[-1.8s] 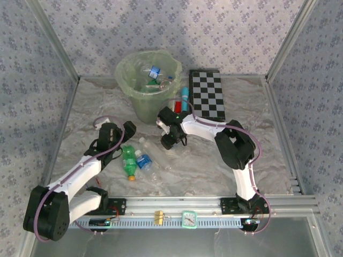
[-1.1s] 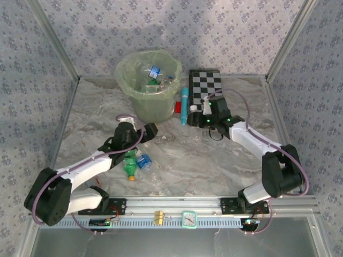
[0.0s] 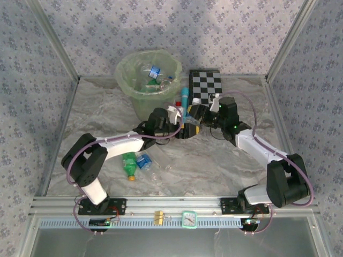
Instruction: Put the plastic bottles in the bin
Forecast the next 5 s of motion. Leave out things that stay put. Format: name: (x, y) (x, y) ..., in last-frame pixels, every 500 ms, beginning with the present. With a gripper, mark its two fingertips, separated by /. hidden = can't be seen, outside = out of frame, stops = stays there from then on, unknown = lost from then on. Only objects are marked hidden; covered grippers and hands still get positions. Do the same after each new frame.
blue-label water bottle: (192, 117) (192, 118) (189, 102) (162, 71) (141, 67) (141, 73) (141, 78) stops
robot's left gripper: (190, 129)/(198, 129) (190, 129)/(197, 130) (186, 113)/(194, 116) (160, 76)/(170, 80) (137, 76)/(148, 78) (130, 78)/(147, 82) (106, 77)/(129, 77) (80, 141)/(97, 128) (77, 166)/(89, 149) (79, 169)/(91, 153) (87, 165)/(98, 149)
robot's right gripper: (189, 110)/(195, 114) (193, 107)/(203, 113) (204, 105)/(216, 113) (204, 107)/(216, 114) (203, 108)/(216, 115) (203, 109)/(216, 116) (203, 112)/(216, 119) (199, 115)/(213, 120) (196, 117)/(209, 122) (193, 116)/(207, 120) (192, 116)/(206, 121)

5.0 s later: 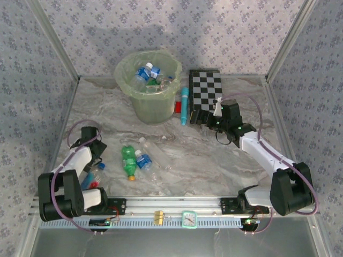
clear bottle with blue cap: (92, 179) (92, 177) (93, 177) (93, 177) (92, 177) (92, 168) (95, 131) (115, 85) (148, 61) (159, 76) (158, 87)
robot's left gripper: (87, 165)/(98, 149) (92, 160)/(104, 146) (90, 165)/(99, 147) (86, 185)/(89, 165) (92, 188)/(95, 170) (92, 177)/(94, 168) (85, 136)/(88, 126) (108, 77)/(116, 72) (149, 51)/(158, 51) (158, 69)/(168, 70) (150, 73)/(166, 73)
robot's right gripper: (192, 116)/(206, 121) (192, 117)/(207, 121) (192, 118)/(206, 123) (191, 119)/(206, 123) (192, 120)/(206, 124) (192, 121)/(207, 125) (192, 120)/(206, 124) (191, 121)/(206, 125) (193, 121)/(207, 124) (193, 120)/(208, 124) (187, 124)/(202, 127)

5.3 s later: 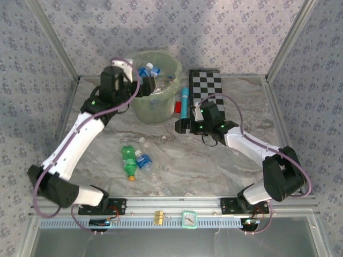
clear square bottle with white label: (156, 154) (156, 154) (156, 154) (158, 154) (158, 142) (178, 104) (179, 64) (161, 55) (153, 57) (153, 60) (153, 60)
robot's left gripper: (132, 79)/(152, 79) (120, 121)/(137, 115) (109, 145)/(121, 133) (109, 150)/(121, 137) (119, 138)/(131, 127) (119, 129)/(132, 119) (116, 130)/(130, 120) (115, 131)/(129, 121) stops
robot's right gripper: (176, 126)/(191, 127) (159, 152)/(172, 146) (155, 161)/(167, 151) (160, 163)/(168, 154) (161, 153)/(168, 146) (175, 124)/(183, 119) (177, 78)/(186, 72) (161, 66)/(170, 59) (157, 71)/(166, 63) (154, 73)/(168, 61) (152, 61)/(164, 53)

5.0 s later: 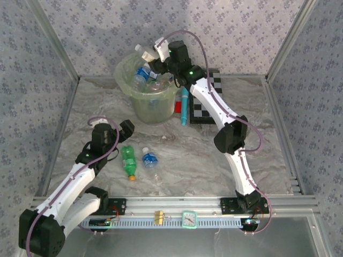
clear square bottle with white label: (153, 60) (149, 62) (146, 67) (151, 71) stops
green bottle with yellow cap: (129, 162) (129, 162) (129, 162) (129, 162) (129, 162) (129, 162) (127, 156) (124, 147) (123, 129) (130, 79) (153, 60)
robot's left gripper: (115, 133)/(129, 123) (114, 134)/(128, 124) (113, 138)/(127, 128) (112, 146)/(127, 135) (117, 152)/(133, 143) (121, 158)/(138, 150) (122, 160)/(134, 155) (123, 158)/(132, 154) (113, 126)/(122, 122) (124, 71)/(135, 70) (152, 52)/(160, 52)
robot's right gripper: (152, 61)/(164, 53) (150, 64)/(157, 59) (144, 69)/(155, 61) (160, 68)/(179, 56) (182, 100)/(201, 94) (191, 115)/(209, 116) (189, 115)/(206, 117) stops

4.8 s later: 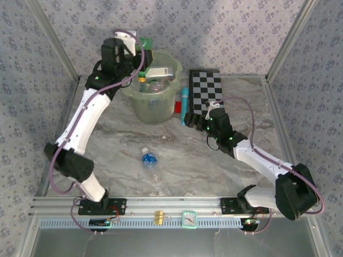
green bottle with yellow cap: (144, 58) (167, 64) (173, 67) stops
blue-label water bottle: (152, 165) (152, 165) (152, 165) (152, 165) (152, 165) (152, 165) (152, 165) (149, 161) (137, 147) (111, 114) (124, 71)
robot's left gripper: (139, 52)/(149, 52) (170, 57)/(178, 57) (169, 62)/(178, 63) (157, 65)/(174, 65) (136, 84)/(155, 84) (129, 147)/(147, 143) (138, 169)/(157, 165) (143, 168)/(156, 166) (136, 158)/(147, 155) (104, 127)/(113, 121) (118, 74)/(129, 72)

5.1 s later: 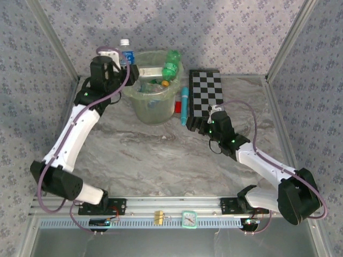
green bottle with yellow cap: (171, 67) (171, 67) (171, 66) (170, 68) (167, 70) (166, 71) (164, 73) (161, 76) (158, 83) (156, 84) (156, 84)
blue-label water bottle: (128, 63) (143, 71) (148, 79) (147, 79) (146, 79) (145, 78) (144, 77) (143, 77) (141, 77) stops
robot's left gripper: (124, 70)/(134, 68) (132, 74)/(146, 72) (134, 64)/(152, 62) (186, 52)/(200, 53) (181, 62)/(196, 62) (170, 64)/(187, 62) (167, 52)/(186, 52) (157, 51)/(176, 50) (168, 69)/(180, 70) (159, 63)/(178, 64) (104, 82)/(126, 80)
robot's right gripper: (190, 119)/(206, 122) (191, 120)/(207, 122) (191, 120)/(207, 123) (191, 120)/(207, 123) (192, 119)/(208, 121) (195, 117)/(212, 121) (199, 117)/(216, 120) (200, 116)/(217, 120) (200, 117)/(217, 121) (203, 118)/(220, 121) (224, 118)/(243, 124)

